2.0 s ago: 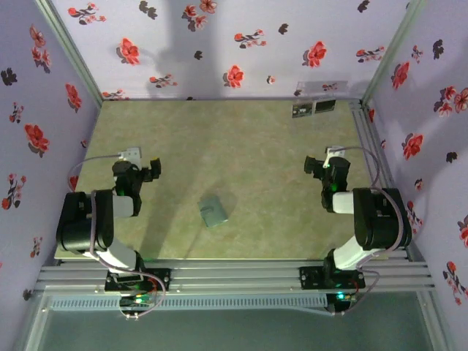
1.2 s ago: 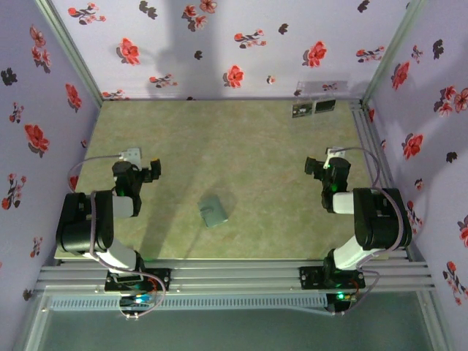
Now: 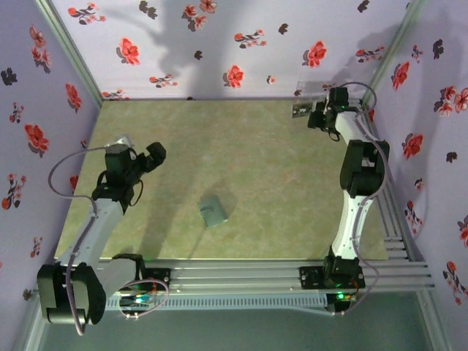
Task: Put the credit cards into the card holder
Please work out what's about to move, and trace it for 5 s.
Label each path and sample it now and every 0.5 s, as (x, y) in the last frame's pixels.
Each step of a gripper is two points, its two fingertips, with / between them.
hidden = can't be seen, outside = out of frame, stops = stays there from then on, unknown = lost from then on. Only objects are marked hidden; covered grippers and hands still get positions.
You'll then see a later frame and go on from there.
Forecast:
clear acrylic card stand: (317, 108) (317, 108) (317, 108) (307, 112) (273, 131) (247, 145) (242, 146) stops
black credit card: (325, 106) hidden hidden hidden hidden hidden hidden (254, 143) stops
robot's left gripper: (139, 160)/(159, 147) (137, 178)/(161, 166) (136, 185)/(160, 173) (133, 184)/(157, 172) (132, 183)/(156, 171) (135, 184)/(159, 172) (154, 199)/(175, 186) (169, 210)/(187, 197) (167, 201)/(186, 189) (165, 203)/(185, 191) (181, 203)/(199, 192)
robot's right gripper: (313, 124)/(329, 128) (307, 119)/(320, 119) (308, 119)/(318, 119) (303, 121)/(310, 120) (268, 141)/(275, 139) (245, 157)/(252, 156) (238, 157)/(250, 155) (217, 210)/(228, 205) (222, 221)/(230, 217) (228, 217)/(229, 216) (245, 195)/(254, 192)

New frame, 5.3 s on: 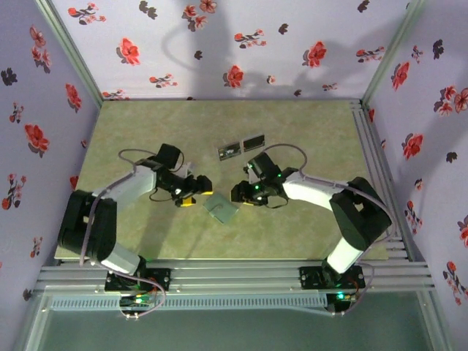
green card holder wallet: (221, 208) (221, 208) (224, 210) (227, 212) (229, 214) (228, 211) stops
robot's left gripper: (196, 201)/(212, 192) (201, 203)/(216, 195) (207, 209)/(219, 203) (212, 212)/(224, 206) (216, 220)/(228, 213) (215, 216)/(228, 209) (199, 204)/(213, 198) (206, 209)/(220, 204) (209, 211)/(223, 207) (216, 212)/(222, 210) (221, 208)/(221, 208)
robot's right gripper: (233, 199)/(243, 201) (230, 203)/(239, 208) (231, 200)/(238, 204) (242, 206)/(252, 212) (241, 207)/(247, 210) (238, 200)/(238, 200) (234, 193)/(236, 191) (241, 201)/(250, 200) (239, 203)/(246, 204) (236, 200)/(240, 200) (230, 205)/(240, 203)

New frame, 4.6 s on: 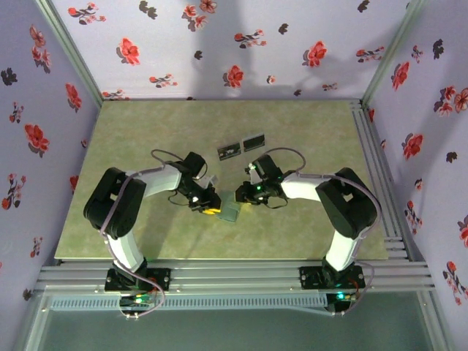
green card holder wallet: (228, 207) (229, 208) (230, 208) (230, 209) (233, 210) (237, 210) (237, 210) (233, 212) (236, 209) stops
robot's left gripper: (218, 212)/(221, 211) (221, 209)/(222, 208) (225, 208)/(225, 208) (221, 214)/(226, 211) (222, 213)/(225, 211) (220, 213)/(226, 210) (219, 210)/(230, 205) (223, 208)/(232, 202) (219, 209)/(226, 205) stops
robot's right gripper: (236, 200)/(240, 200) (229, 210)/(238, 207) (239, 203)/(239, 203) (263, 197)/(263, 197) (234, 207)/(246, 206) (254, 203)/(254, 203) (246, 200)/(246, 200) (239, 198)/(239, 198) (239, 197)/(239, 197) (245, 197)/(245, 197) (264, 200)/(264, 200)

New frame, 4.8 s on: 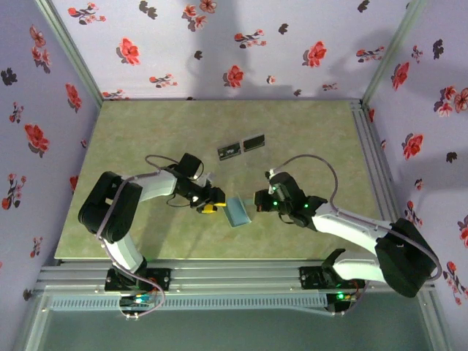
robot's left gripper: (217, 209)/(226, 204) (224, 204)/(232, 200) (228, 204)/(232, 201) (229, 201)/(230, 200) (226, 202)/(227, 202) (227, 201)/(227, 201) (226, 201)/(226, 200) (222, 200)/(223, 199) (219, 201)/(220, 200) stops
robot's right gripper: (257, 196)/(257, 196) (268, 204)/(268, 204) (268, 206)/(270, 206) (264, 208)/(270, 208) (251, 201)/(264, 197) (228, 213)/(247, 208) (244, 203)/(266, 199) (232, 203)/(250, 199) (236, 207)/(257, 203) (224, 210)/(243, 204) (245, 204)/(267, 200)

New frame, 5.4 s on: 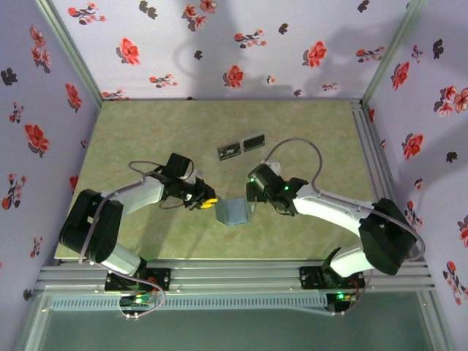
black credit card: (254, 143) (254, 143) (254, 143) (253, 142) (251, 139) (250, 136) (253, 146) (249, 181) (230, 211) (219, 210) (216, 212)
robot's left gripper: (214, 202)/(217, 200) (209, 203)/(217, 196) (209, 201)/(217, 195) (208, 200)/(216, 194) (207, 204)/(215, 198) (205, 206)/(214, 200) (205, 200)/(215, 194) (206, 197)/(217, 190) (207, 202)/(216, 196) (206, 210)/(212, 204) (208, 211)/(213, 206)
robot's right gripper: (254, 189)/(278, 188) (257, 143)/(275, 152) (251, 134)/(260, 149) (250, 133)/(256, 145) (251, 130)/(254, 137) (252, 133)/(254, 135) (259, 143)/(259, 143) (254, 182)/(254, 182) (234, 206)/(234, 206) (223, 206)/(223, 206) (222, 207)/(222, 207)

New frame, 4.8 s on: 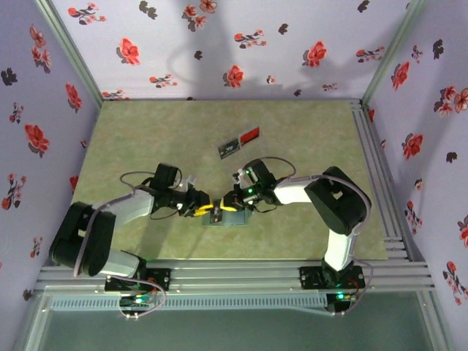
robot's right gripper: (222, 207)/(222, 207) (221, 209)/(221, 209) (219, 205)/(219, 205) (218, 206)/(224, 211) (232, 203)/(242, 209) (236, 205)/(245, 211) (237, 206)/(245, 211) (238, 206)/(245, 211) stops

